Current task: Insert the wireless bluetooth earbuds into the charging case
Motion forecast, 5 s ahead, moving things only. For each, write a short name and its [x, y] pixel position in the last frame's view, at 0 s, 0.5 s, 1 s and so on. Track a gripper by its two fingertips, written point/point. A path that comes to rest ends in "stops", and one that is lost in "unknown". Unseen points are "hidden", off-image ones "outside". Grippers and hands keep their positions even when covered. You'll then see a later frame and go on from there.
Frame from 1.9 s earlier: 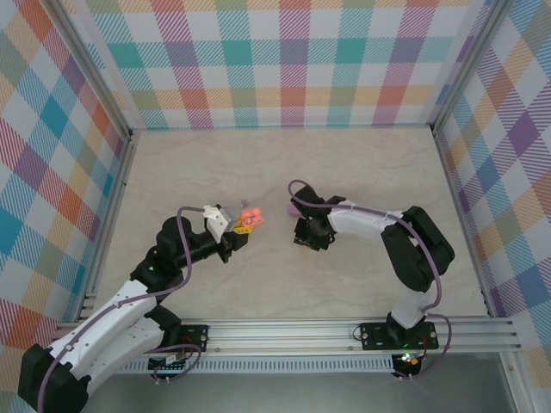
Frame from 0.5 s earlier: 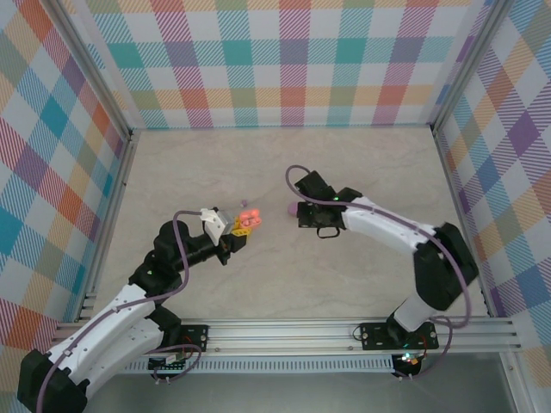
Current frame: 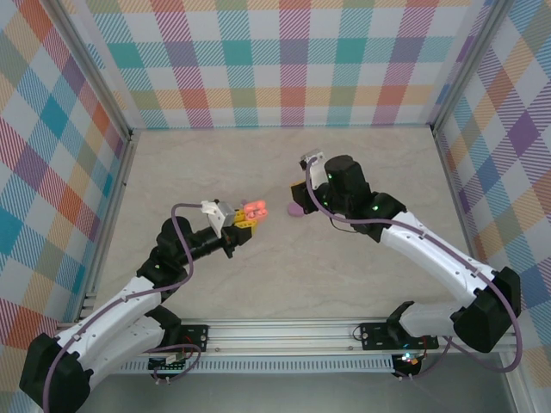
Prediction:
orange earbud: hidden [270, 186] [269, 200] [270, 203] [270, 203] [270, 202] [269, 202] [270, 205] stops
robot's right gripper: [292, 188]/[296, 186] [271, 190]/[274, 185] [271, 203]/[272, 198] [272, 207]/[273, 203] [273, 209]/[274, 204] [273, 204]/[274, 201] [272, 205]/[273, 201] [273, 209]/[274, 205] [271, 211]/[273, 204] [270, 219]/[273, 207] [270, 220]/[274, 203]

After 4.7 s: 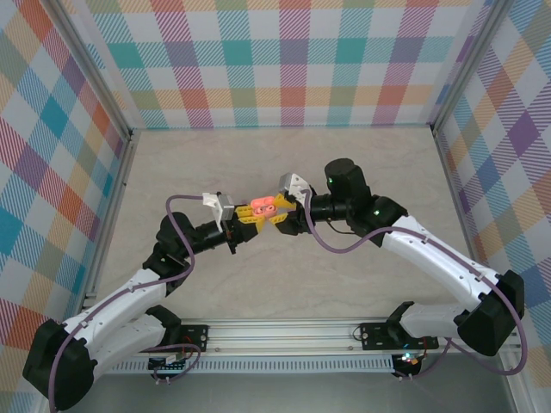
orange charging case: [263, 206] [264, 204] [265, 202] [268, 202] [269, 203] [266, 203] [264, 204] [263, 204] hidden hidden [367, 197]
robot's left gripper: [262, 212]/[264, 217] [261, 211]/[263, 216] [264, 206]/[266, 211] [266, 206]/[268, 212] [267, 205]/[269, 210] [262, 203]/[264, 206] [262, 206]/[264, 209] [262, 206]/[264, 208] [246, 196]/[263, 209] [223, 199]/[250, 204] [220, 203]/[247, 204]
robot's right gripper: [270, 221]/[273, 206] [274, 203]/[279, 185] [275, 173]/[282, 166] [263, 186]/[267, 182] [269, 190]/[273, 185] [284, 202]/[291, 187] [270, 220]/[272, 197] [262, 213]/[262, 194] [263, 211]/[264, 195] [325, 178]/[335, 171] [357, 196]/[368, 197]

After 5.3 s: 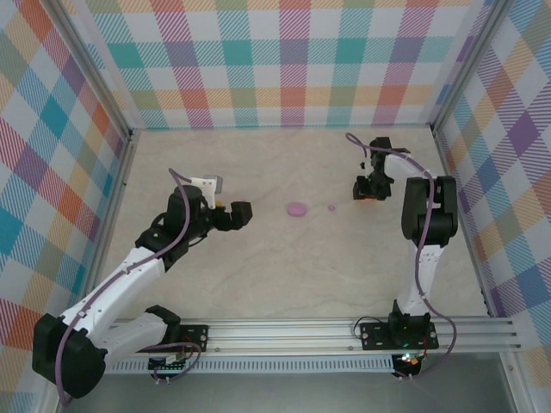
purple charging case: [296, 209] [296, 209] [296, 209] [296, 209] [296, 209] hidden [296, 209] [292, 211] [278, 215] [280, 219] [277, 222]
robot's left gripper: [221, 204]/[248, 205] [224, 205]/[250, 208] [220, 207]/[248, 208] [231, 210]/[256, 213] [235, 212]/[259, 218] [236, 214]/[260, 220] [233, 213]/[258, 217] [233, 211]/[251, 214] [248, 203]/[256, 221] [266, 210]/[269, 234] [267, 205]/[271, 229]
robot's right gripper: [360, 199]/[371, 199] [359, 200]/[375, 200] [343, 192]/[360, 190] [289, 203]/[303, 193] [287, 210]/[296, 197] [293, 221]/[299, 206] [296, 220]/[300, 208] [296, 218]/[299, 209] [283, 224]/[284, 213] [286, 231]/[287, 219] [285, 231]/[285, 219]

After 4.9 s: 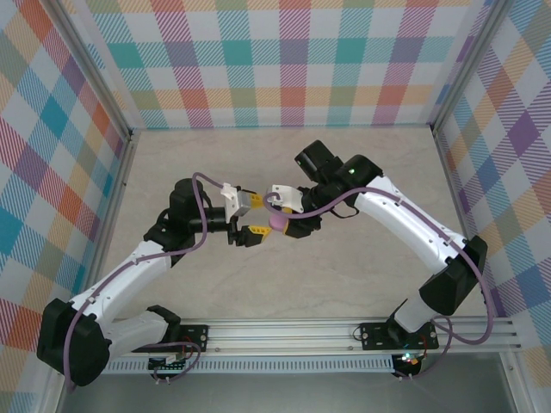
purple charging case: [278, 222] [275, 221] [275, 219] [275, 219] [276, 219] [276, 219] [275, 217] [273, 215] stops
robot's left gripper: [266, 205]/[271, 229] [270, 208]/[273, 232] [272, 212]/[275, 234] [274, 213]/[276, 235] [275, 215]/[276, 232] [275, 218]/[276, 229] [273, 219]/[274, 230] [270, 216]/[272, 226] stops
robot's right gripper: [285, 232]/[285, 220] [283, 231]/[283, 219] [283, 229]/[282, 217] [282, 229]/[282, 216] [282, 229]/[281, 217] [281, 231]/[281, 213] [282, 230]/[283, 204] [278, 228]/[279, 201] [277, 226]/[278, 199] [277, 222]/[279, 195] [276, 220]/[280, 193]

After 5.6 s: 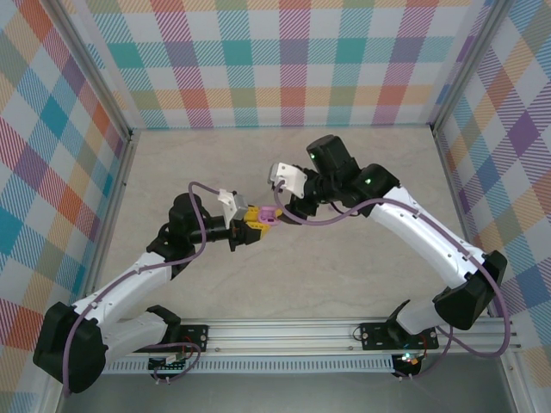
purple earbud: [331, 207] [331, 207] [331, 207] [331, 207] [331, 207] [331, 207] [333, 210] [334, 213] [333, 214] [332, 216] [331, 219]
robot's right gripper: [278, 210]/[284, 184] [279, 203]/[287, 177] [279, 195]/[290, 172] [301, 177]/[317, 164] [317, 198]/[329, 194] [321, 206]/[334, 203] [322, 209]/[334, 207] [324, 202]/[335, 201] [333, 205]/[338, 205] [336, 213]/[341, 212] [338, 219]/[345, 219]

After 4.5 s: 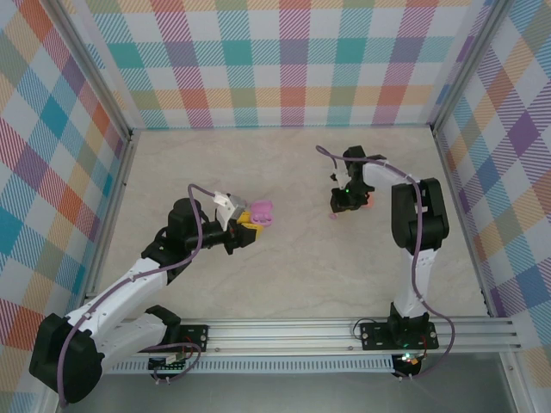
robot's right gripper: [335, 212]/[341, 211] [338, 220]/[345, 220] [337, 219]/[345, 222] [329, 220]/[337, 224] [325, 213]/[334, 217] [325, 216]/[334, 219] [326, 217]/[333, 219] [328, 218]/[332, 218] [319, 193]/[322, 193] [273, 206]/[276, 205] [264, 210]/[266, 208]

